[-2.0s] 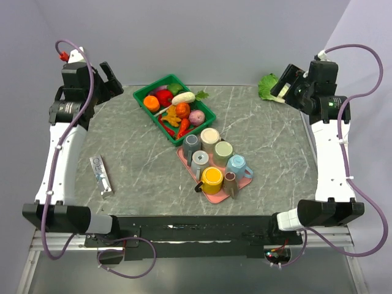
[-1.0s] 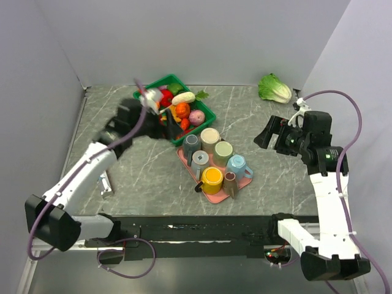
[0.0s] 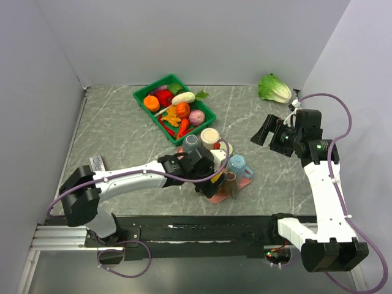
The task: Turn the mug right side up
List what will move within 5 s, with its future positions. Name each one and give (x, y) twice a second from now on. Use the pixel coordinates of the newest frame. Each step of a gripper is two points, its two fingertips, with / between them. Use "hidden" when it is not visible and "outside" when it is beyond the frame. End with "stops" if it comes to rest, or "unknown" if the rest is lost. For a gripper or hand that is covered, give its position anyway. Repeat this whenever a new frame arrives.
yellow mug: (212, 180) (212, 181) (213, 181) (212, 180) (211, 179) (210, 166) (214, 107) (224, 78) (226, 75) (221, 75) (227, 84)
robot's left gripper: (203, 175)/(217, 191) (199, 176)/(211, 190) (201, 179)/(208, 187) (203, 183)/(204, 185) (198, 182)/(200, 184) (199, 175)/(202, 177) (204, 115)/(206, 116) (215, 94)/(217, 94) (218, 93)/(219, 93) (216, 95)/(217, 95) (199, 98)/(215, 104)
robot's right gripper: (252, 139)/(270, 147) (253, 138)/(271, 146) (254, 139)/(272, 148) (255, 141)/(274, 150) (255, 142)/(273, 151) (251, 139)/(268, 149) (249, 121)/(261, 126) (216, 115)/(223, 107) (218, 100)/(221, 94) (220, 95)/(221, 95) (232, 87)/(234, 87)

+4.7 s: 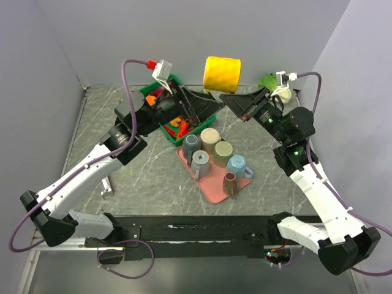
yellow mug: (222, 75) (231, 93) (239, 111) (238, 120) stops
robot's left gripper: (211, 96)/(223, 102) (187, 102)/(206, 106) (176, 114)/(196, 117) (173, 119)/(193, 122) (176, 124)/(195, 127) (176, 138)/(194, 142) (185, 157)/(203, 165) (188, 165)/(202, 171) (192, 168)/(201, 172) (197, 168)/(200, 170) (195, 169)/(198, 171)
robot's right gripper: (222, 94)/(222, 94) (244, 86)/(247, 86) (242, 122)/(244, 122) (241, 129)/(243, 129) (240, 128)/(243, 128) (235, 126)/(248, 127) (236, 115)/(255, 118) (237, 122)/(257, 126) (239, 124)/(259, 128) (241, 125)/(261, 129) (242, 127)/(262, 131)

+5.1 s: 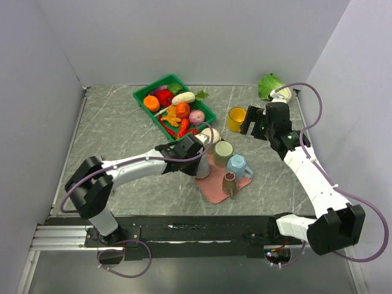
light grey footed mug: (201, 165) (211, 140) (202, 99) (205, 85) (207, 80) (206, 79) (207, 80) (225, 77) (256, 98) (262, 116) (260, 121)
robot's left gripper: (194, 170)/(196, 171) (201, 147)/(204, 148) (194, 108)/(197, 108) (197, 95)/(199, 95) (201, 92)/(202, 92) (200, 93)/(201, 93) (199, 95)/(201, 95) (189, 103)/(204, 104) (183, 112)/(200, 113) (183, 118)/(201, 119) (184, 121)/(201, 123)
robot's right gripper: (242, 127)/(262, 131) (236, 119)/(254, 121) (218, 111)/(228, 111) (199, 105)/(200, 104) (201, 100)/(199, 99) (200, 97)/(199, 97) (200, 98)/(199, 98) (214, 95)/(216, 96) (260, 110)/(262, 111) (259, 129)/(261, 130) (255, 133)/(258, 133)

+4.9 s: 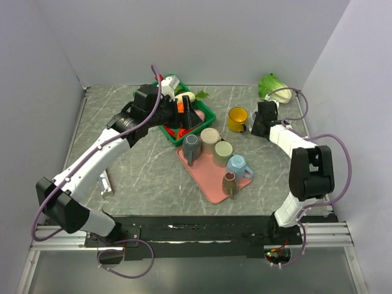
dark blue-grey mug: (192, 148) (192, 148) (192, 148) (192, 148) (192, 148) (192, 148) (192, 147) (193, 147) (194, 149) (205, 129) (216, 104)
robot's left gripper: (184, 120)/(201, 121) (184, 125)/(201, 126) (181, 131)/(199, 131) (180, 138)/(198, 139) (182, 152)/(200, 156) (181, 155)/(196, 157) (187, 153)/(196, 154) (189, 153)/(192, 153) (187, 154)/(190, 154) (199, 136)/(201, 136) (212, 111)/(213, 109)
robot's right gripper: (256, 131)/(258, 132) (255, 127)/(258, 128) (255, 129)/(257, 129) (249, 125)/(263, 129) (253, 116)/(272, 122) (256, 119)/(275, 126) (256, 128)/(276, 135) (252, 135)/(270, 142) (239, 141)/(252, 147) (232, 139)/(238, 146) (233, 127)/(235, 134)

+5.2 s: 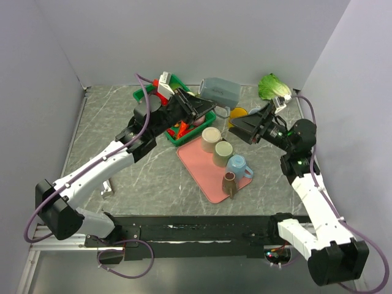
dark blue-grey mug: (220, 94) (222, 96) (220, 95) (229, 94) (249, 92) (281, 99) (287, 116) (280, 124) (278, 124) stops
robot's left gripper: (214, 104)/(215, 103) (216, 107)/(217, 105) (216, 108)/(217, 107) (214, 113)/(219, 107) (205, 133)/(217, 124) (192, 142)/(208, 134) (187, 143)/(205, 139) (179, 137)/(197, 134) (181, 140)/(198, 136) (181, 142)/(199, 139) (183, 145)/(200, 142)
robot's right gripper: (230, 120)/(229, 128) (223, 113)/(221, 119) (221, 112)/(220, 114) (219, 115)/(219, 116) (238, 110)/(239, 111) (279, 110)/(281, 111) (286, 127)/(288, 128) (276, 133)/(278, 134) (274, 133)/(277, 134) (270, 129)/(280, 133) (272, 118)/(288, 128)

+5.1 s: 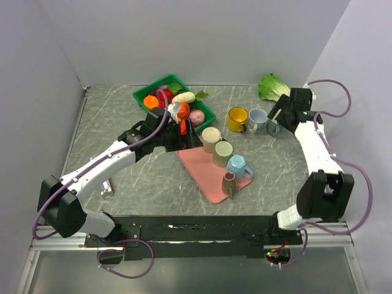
small brown striped mug: (230, 184) (230, 184) (230, 184) hidden (241, 176) (241, 177) (224, 181) (209, 145) (225, 116) (227, 109) (227, 108)
robot's left gripper: (185, 147)/(202, 145) (206, 174)/(225, 176) (224, 188)/(241, 189) (225, 191)/(237, 191) (227, 190)/(235, 190) (230, 190)/(231, 190) (213, 192)/(213, 192) (209, 154)/(209, 154) (224, 127)/(224, 127) (226, 121)/(226, 121) (226, 120)/(226, 120)
robot's right gripper: (272, 117)/(288, 127) (266, 139)/(279, 150) (268, 151)/(281, 163) (270, 154)/(283, 167) (270, 156)/(283, 168) (270, 156)/(283, 169) (269, 156)/(282, 168) (246, 147)/(256, 154) (228, 140)/(231, 141) (229, 130)/(229, 128) (225, 127)/(225, 126)

